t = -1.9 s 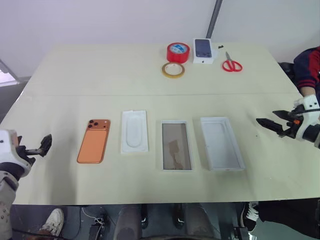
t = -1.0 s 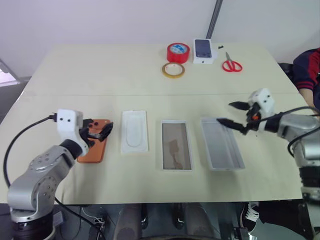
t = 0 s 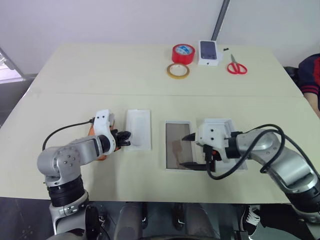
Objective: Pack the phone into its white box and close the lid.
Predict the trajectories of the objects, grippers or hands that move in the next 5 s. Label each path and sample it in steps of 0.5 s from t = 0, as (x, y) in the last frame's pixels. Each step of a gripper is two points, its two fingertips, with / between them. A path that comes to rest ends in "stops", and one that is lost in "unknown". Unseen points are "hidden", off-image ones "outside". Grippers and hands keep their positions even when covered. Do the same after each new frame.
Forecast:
white moulded insert tray: (138, 130) (138, 124) (133, 110) (143, 111) (159, 122) (158, 124) (157, 125) (157, 124) (158, 123) (158, 127) (158, 128)
white box base with brown interior: (179, 145) (178, 145) (166, 130) (161, 127) (160, 127) (159, 127) (158, 127) (157, 125) (158, 125) (158, 129) (158, 130)
left gripper: (130, 133)/(129, 136) (130, 124)/(129, 127) (125, 112)/(123, 116) (135, 113)/(133, 117) (149, 123)/(147, 126) (140, 128)/(133, 126) (131, 133)/(119, 127) (129, 140)/(116, 131) (130, 139)/(116, 130) (126, 137)/(112, 129) (99, 127)/(79, 126)
right gripper: (179, 164)/(182, 140) (179, 173)/(180, 160) (166, 154)/(168, 149) (164, 147)/(167, 131) (176, 134)/(180, 120) (167, 129)/(169, 119) (158, 124)/(159, 118) (154, 120)/(155, 116) (154, 126)/(155, 123) (155, 140)/(156, 138) (135, 124)/(136, 121)

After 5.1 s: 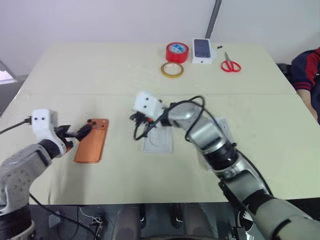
orange phone: (93, 140) (93, 140) (103, 140) (113, 140) (110, 141) (111, 141) (124, 136) (141, 131) (157, 125) (161, 127) (162, 128)
left gripper: (92, 125)/(71, 125) (92, 136)/(77, 140) (108, 139)/(91, 142) (125, 141)/(105, 144) (124, 140)/(104, 143) (114, 140)/(110, 143) (126, 135)/(123, 138) (142, 129)/(139, 132) (158, 122)/(155, 125) (163, 123)/(158, 127) (171, 119)/(157, 124)
right gripper: (130, 119)/(131, 116) (116, 143)/(117, 140) (119, 143)/(120, 140) (122, 143)/(122, 140) (121, 143)/(122, 140) (121, 143)/(122, 140) (139, 140)/(140, 137) (162, 135)/(162, 133) (185, 131)/(185, 129) (186, 128)/(187, 126) (187, 127)/(187, 126)

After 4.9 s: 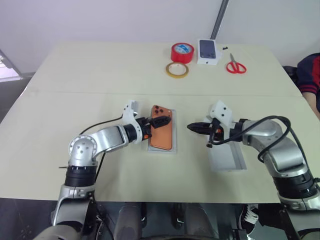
orange phone: (162, 127) (162, 128) (162, 129) (162, 130) (169, 130) (187, 134) (206, 137) (203, 136) (203, 136) (203, 136) (200, 135)
white box base with brown interior: (162, 130) (162, 130) (162, 130) (162, 130) (169, 131) (188, 135) (206, 138) (203, 137) (204, 137) (204, 137) (201, 136)
white box lid with orange phone picture: (224, 144) (224, 144) (224, 144) (224, 144) (226, 145) (237, 149) (247, 152) (245, 151) (246, 151) (248, 149) (221, 115)
left gripper: (171, 118)/(155, 124) (170, 124)/(163, 127) (158, 127)/(154, 129) (146, 130)/(144, 132) (154, 130)/(154, 133) (173, 134)/(172, 136) (191, 137)/(190, 139) (173, 129)/(172, 131) (172, 131)/(171, 133) (173, 133)/(172, 135) (153, 119)/(152, 121)
right gripper: (187, 127)/(187, 125) (186, 128)/(186, 127) (182, 129)/(182, 127) (178, 130)/(178, 128) (182, 133)/(183, 130) (200, 135)/(201, 133) (218, 138)/(218, 136) (228, 137)/(233, 131) (227, 141)/(231, 139) (228, 146)/(230, 145) (208, 110)/(210, 109)

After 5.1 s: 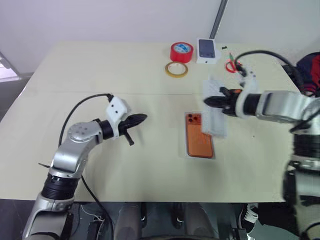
white box lid with orange phone picture: (214, 107) (171, 119) (181, 127) (197, 133) (197, 133) (198, 133) (202, 134) (203, 134) stops
left gripper: (147, 116)/(146, 118) (146, 118)/(146, 120) (175, 126)/(174, 128) (188, 127)/(187, 129) (167, 124)/(166, 126) (179, 134)/(178, 135) (185, 134)/(184, 135) (187, 134)/(186, 135) (189, 116)/(187, 119) (195, 127)/(194, 130) (133, 116)/(132, 118)
right gripper: (203, 101)/(206, 100) (163, 112)/(166, 110) (187, 116)/(190, 115) (216, 117)/(217, 116) (215, 131)/(216, 130) (213, 131)/(214, 130) (217, 133)/(218, 130) (218, 136)/(218, 134) (221, 141)/(222, 140) (210, 153)/(211, 151) (230, 117)/(231, 115)

